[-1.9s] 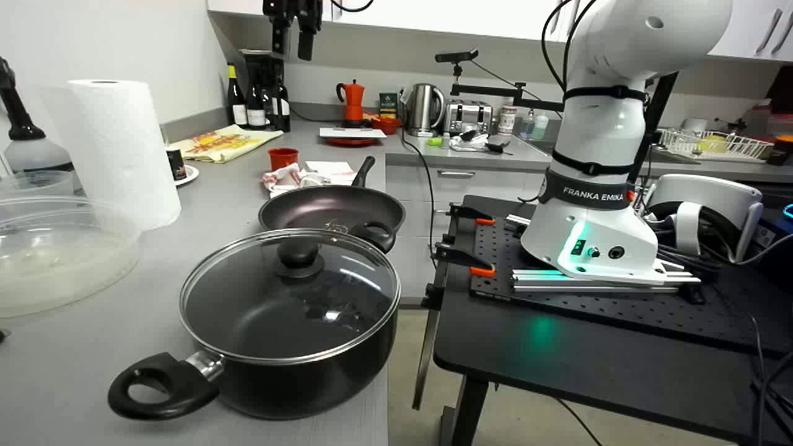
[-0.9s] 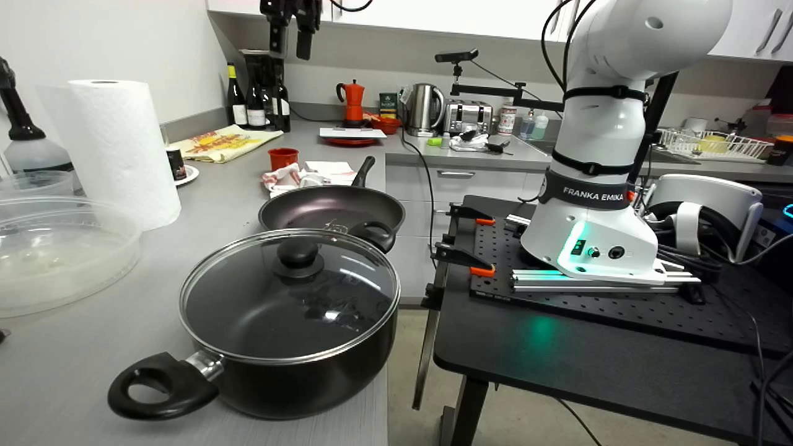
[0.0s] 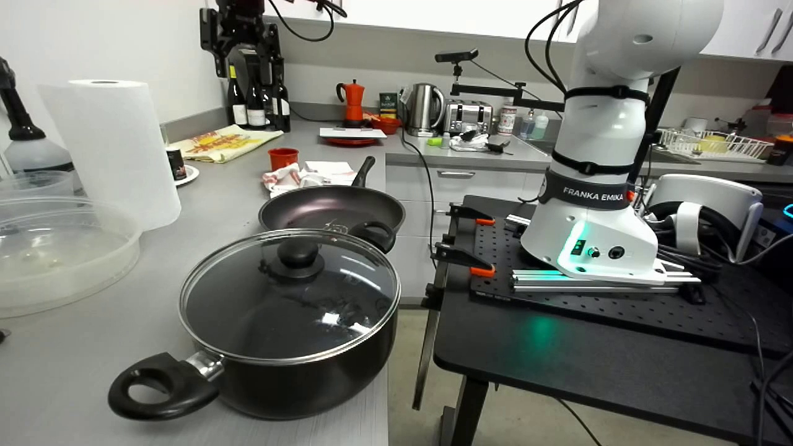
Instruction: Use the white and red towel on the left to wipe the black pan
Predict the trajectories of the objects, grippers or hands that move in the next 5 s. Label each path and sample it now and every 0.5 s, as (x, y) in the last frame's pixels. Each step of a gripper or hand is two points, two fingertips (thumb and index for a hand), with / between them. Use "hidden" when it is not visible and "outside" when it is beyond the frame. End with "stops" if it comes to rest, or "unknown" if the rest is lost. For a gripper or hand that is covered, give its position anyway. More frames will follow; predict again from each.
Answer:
gripper: (266, 84)/(228, 84) (277, 104)/(240, 104) (289, 129)/(253, 130) (301, 145)/(267, 148) (311, 153)/(279, 157) (313, 166)/(283, 170) (306, 168)/(276, 172) (303, 173)/(274, 178) (303, 179)/(275, 184) (293, 182)/(282, 184) (285, 179)/(280, 180)

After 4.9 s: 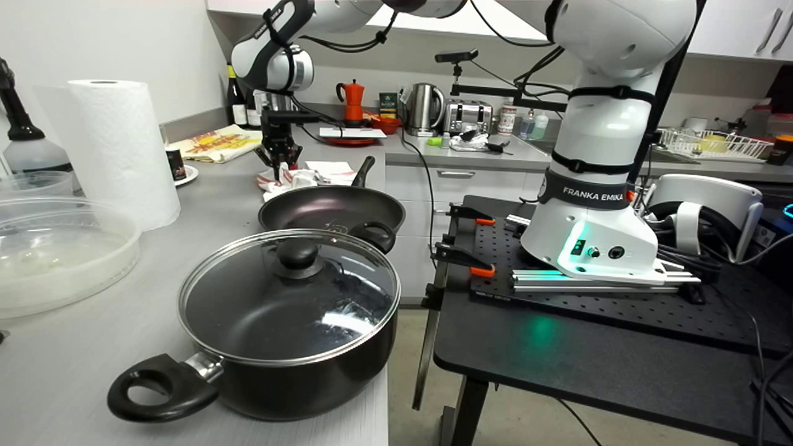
white and red towel: (289, 182) (270, 167) (269, 160) (269, 153) (293, 173) (313, 190) (320, 195) (323, 203) (324, 218) (322, 226) (323, 227)
gripper: (287, 181)/(283, 182) (267, 158)/(262, 159) (251, 125)/(245, 125) (258, 137)/(252, 137) (285, 166)/(280, 167) (308, 185)/(303, 187) (315, 190)/(311, 192) (317, 198)/(313, 200) (322, 220)/(318, 223) (324, 233)/(320, 236) (324, 233)/(321, 236)

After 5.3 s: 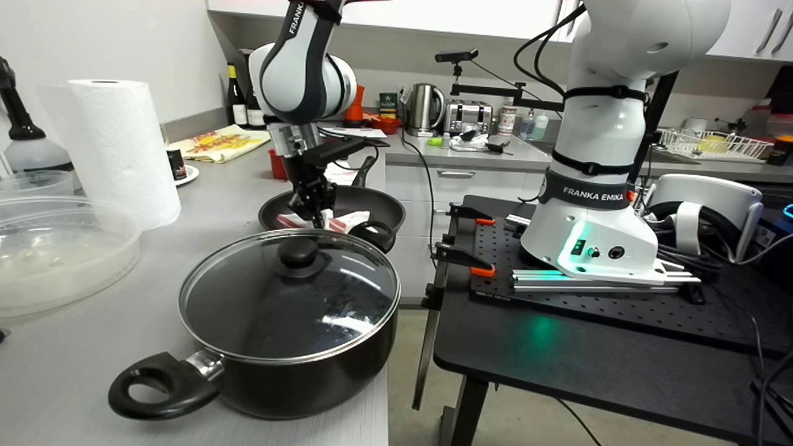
white and red towel: (327, 227) (347, 224) (364, 217) (363, 218) (362, 219) (350, 222) (331, 219) (325, 215) (317, 214) (302, 222) (290, 227)
gripper: (328, 232)/(324, 235) (347, 225)/(343, 228) (366, 218)/(362, 220) (372, 215)/(368, 217) (366, 217)/(362, 219) (349, 221)/(345, 224) (331, 220)/(327, 223) (324, 216)/(320, 218) (313, 212)/(308, 215) (292, 224)/(288, 227) (281, 235)/(277, 238)

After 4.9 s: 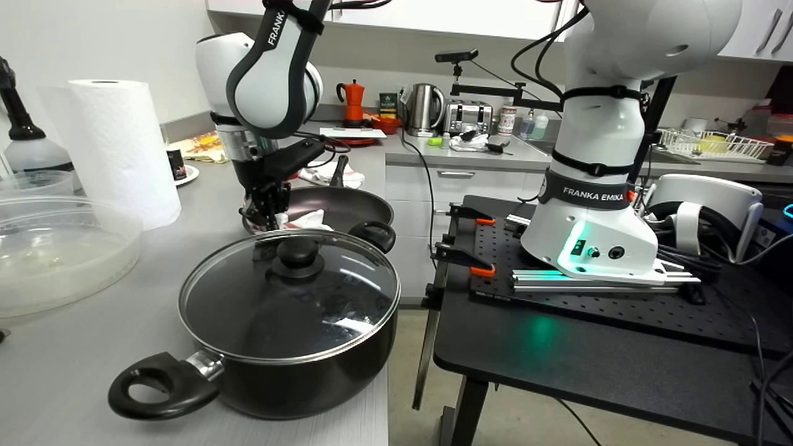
white and red towel: (289, 228) (296, 221) (311, 217) (310, 218) (309, 219) (308, 219) (304, 222) (300, 225) (300, 226) (311, 222) (327, 217)
gripper: (281, 235)/(277, 238) (292, 226)/(288, 229) (307, 218)/(302, 221) (293, 233)/(289, 237) (289, 239)/(286, 243) (309, 223)/(305, 226) (317, 218)/(313, 220) (301, 232)/(298, 235) (298, 236)/(295, 239) (310, 226)/(307, 229) (326, 219)/(322, 221)

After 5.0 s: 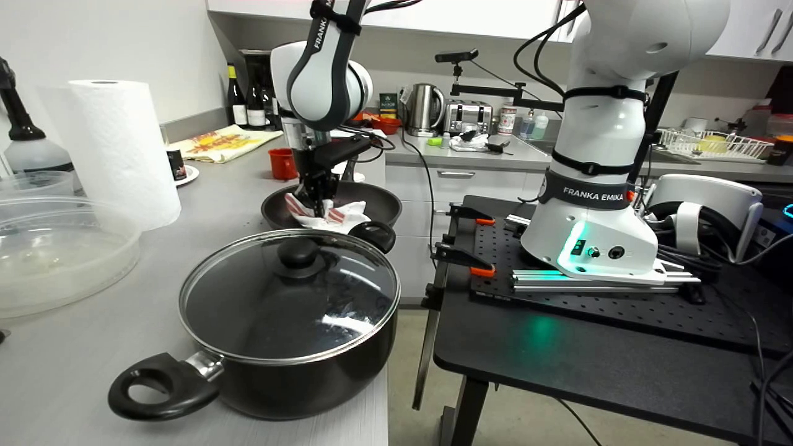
white and red towel: (327, 217) (325, 217) (306, 227) (293, 234) (285, 230) (279, 223) (280, 208) (294, 179) (313, 151) (300, 159) (287, 166)
black frying pan: (332, 208) (332, 208) (328, 209) (317, 215) (313, 216) stops
human hand: outside outside outside outside outside outside outside outside (724, 118)/(705, 124) (700, 147)/(682, 154) (677, 176)/(659, 183)
gripper: (326, 219)/(322, 221) (325, 220)/(321, 223) (306, 235)/(303, 238) (293, 249)/(290, 253) (290, 254)/(287, 257) (288, 244)/(286, 246) (276, 213)/(273, 213) (278, 175)/(274, 175) (310, 143)/(306, 143) (295, 135)/(290, 136) (283, 155)/(278, 156)

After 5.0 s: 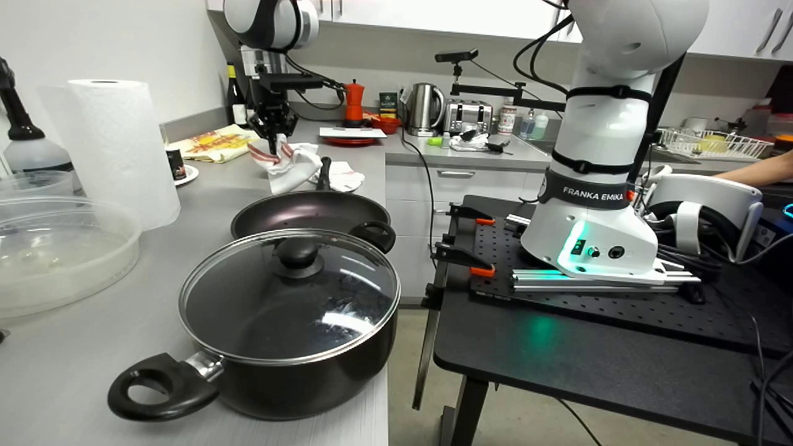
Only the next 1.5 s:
white and red towel: (287, 166) (285, 176) (283, 182) (283, 183)
human hand: (677, 176)/(659, 183) (669, 181)/(652, 188) (680, 172)/(662, 181) (720, 147)/(703, 159)
gripper: (283, 155)/(278, 156) (283, 173)/(276, 175) (280, 169)/(256, 176) (276, 161)/(247, 170)

